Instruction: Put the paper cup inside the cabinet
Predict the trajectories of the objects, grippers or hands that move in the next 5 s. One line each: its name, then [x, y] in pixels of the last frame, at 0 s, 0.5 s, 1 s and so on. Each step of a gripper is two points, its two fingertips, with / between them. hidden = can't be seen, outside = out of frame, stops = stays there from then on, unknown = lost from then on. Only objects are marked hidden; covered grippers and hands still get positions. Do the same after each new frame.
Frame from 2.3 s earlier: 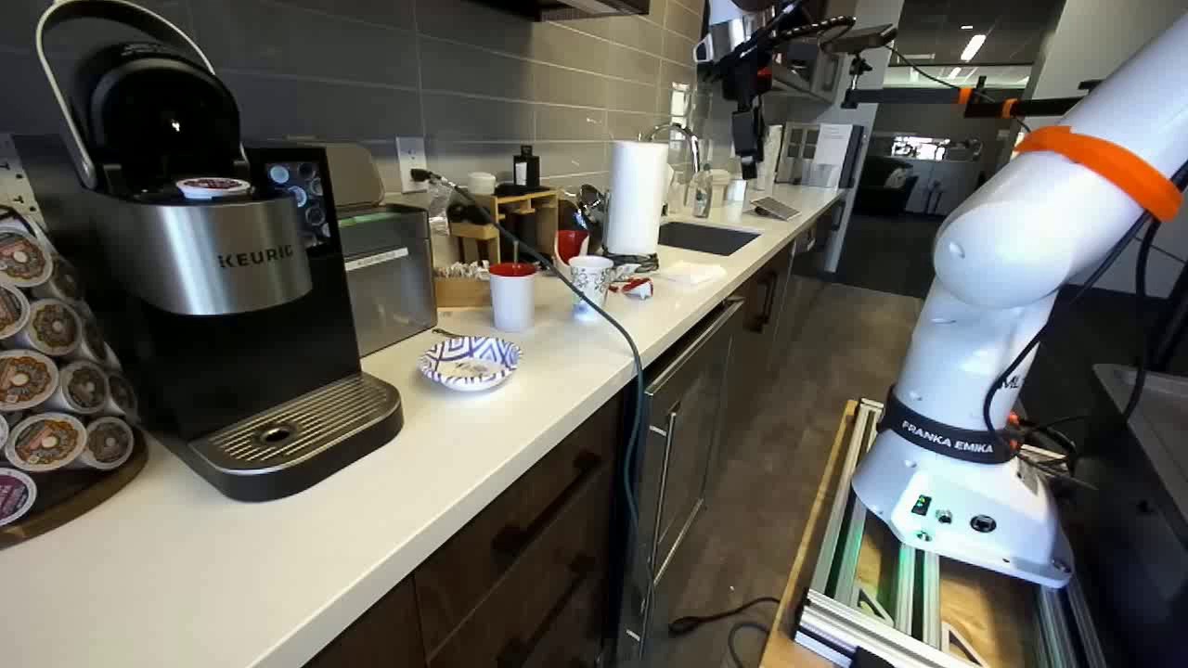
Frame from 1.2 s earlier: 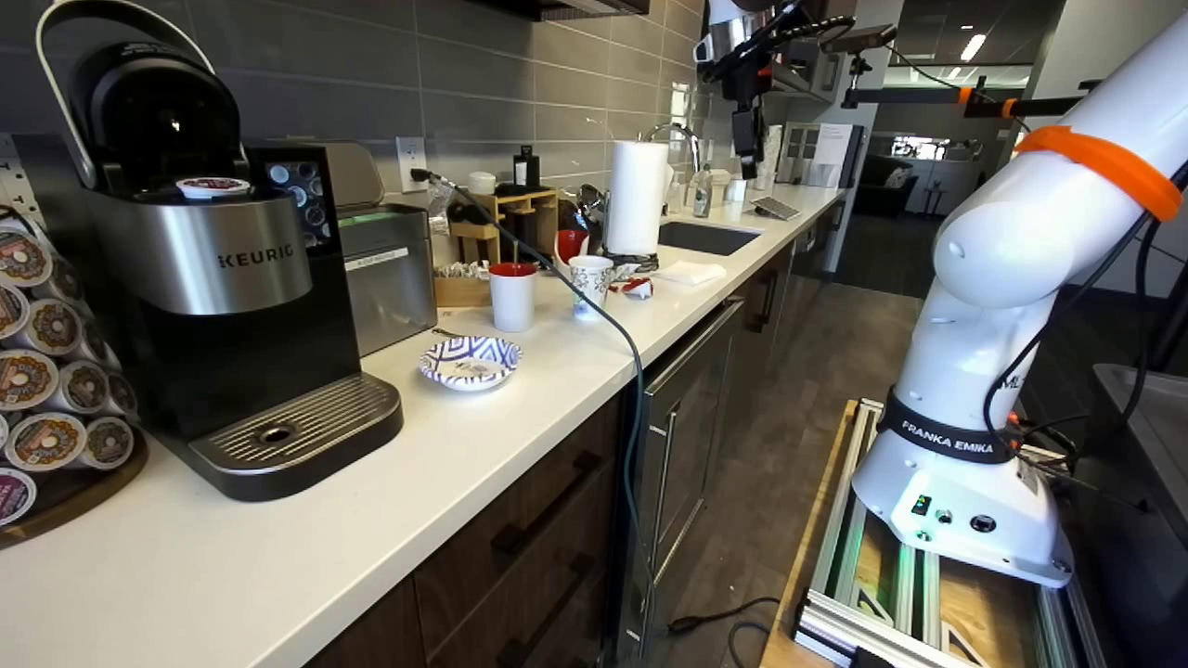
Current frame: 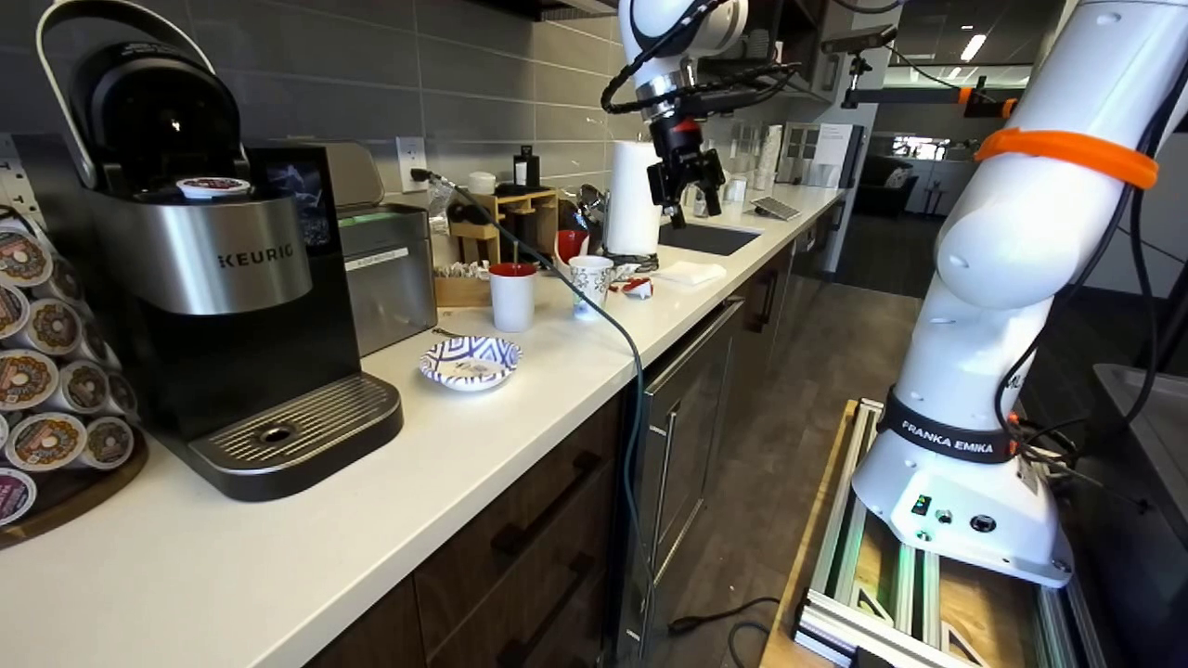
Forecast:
patterned paper cup: [590, 284] [590, 284] [590, 284] [590, 284] [590, 284] [590, 284] [590, 284] [590, 284] [593, 277] [604, 249] [634, 209]
gripper: [715, 216]/[682, 229] [698, 225]/[662, 231] [662, 246]/[623, 236] [658, 245]/[617, 235] [642, 243]/[601, 229] [632, 249]/[591, 238] [637, 264]/[595, 256] [624, 276]/[601, 271] [612, 274]/[611, 273] [624, 236]/[622, 236] [656, 194]/[655, 193]

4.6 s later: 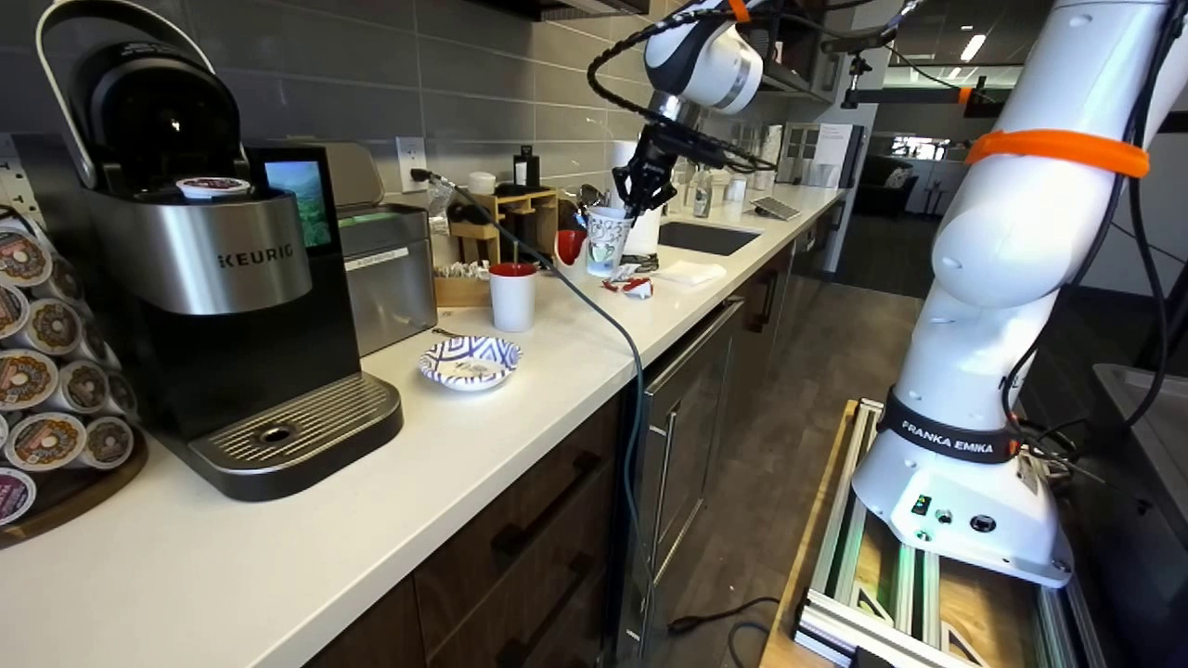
patterned paper cup: [607, 241] [639, 203] [646, 187] [643, 180] [611, 104] hidden hidden hidden hidden hidden hidden
gripper: [629, 227]/[627, 227] [661, 185]/[659, 185] [666, 177]/[664, 176] [664, 174]/[663, 173] [632, 84]/[631, 82] outside outside outside outside outside outside

